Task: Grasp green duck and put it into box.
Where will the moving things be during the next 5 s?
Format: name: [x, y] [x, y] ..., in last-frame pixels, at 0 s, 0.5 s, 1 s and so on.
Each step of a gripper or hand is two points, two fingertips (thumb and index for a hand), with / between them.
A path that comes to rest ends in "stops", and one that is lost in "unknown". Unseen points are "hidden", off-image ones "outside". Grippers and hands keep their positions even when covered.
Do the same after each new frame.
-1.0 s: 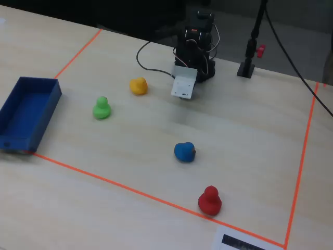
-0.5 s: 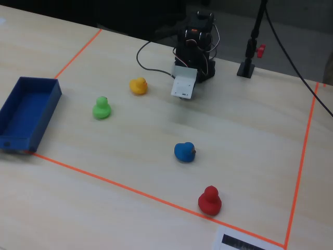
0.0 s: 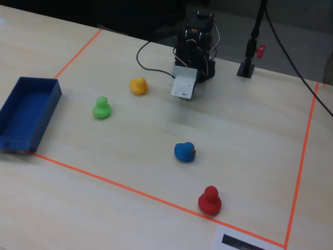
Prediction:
green duck: [102, 108] [102, 108] [102, 108] [102, 108] [102, 108] [102, 108] [102, 108] [102, 108] [103, 109] [100, 107] [89, 101]
gripper: [182, 99]/[183, 99] [182, 99]/[183, 99] [182, 99]/[183, 99] [167, 100]/[167, 101] [80, 71]/[84, 73] [62, 75]/[67, 86] [86, 97]/[95, 111] [91, 103]/[101, 117] [94, 107]/[104, 121] [92, 109]/[98, 118] [84, 105]/[86, 108]

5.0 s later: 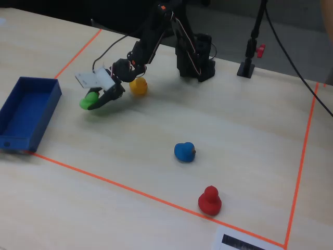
green duck: [89, 101] [44, 95] [25, 90] [27, 92] [26, 98] [24, 105] [23, 108] stops
human hand: outside [312, 116]/[315, 129] [309, 115]/[312, 128] [308, 115]/[310, 128] [313, 118]/[318, 127] [320, 121]/[328, 127] outside outside outside outside outside
gripper: [84, 105]/[86, 108] [37, 99]/[38, 102] [17, 92]/[17, 94] [17, 94]/[18, 99] [17, 94]/[18, 101] [15, 90]/[16, 99] [22, 88]/[23, 95] [119, 85]/[120, 86] [176, 103]/[176, 103] [183, 100]/[183, 100] [181, 99]/[183, 100]

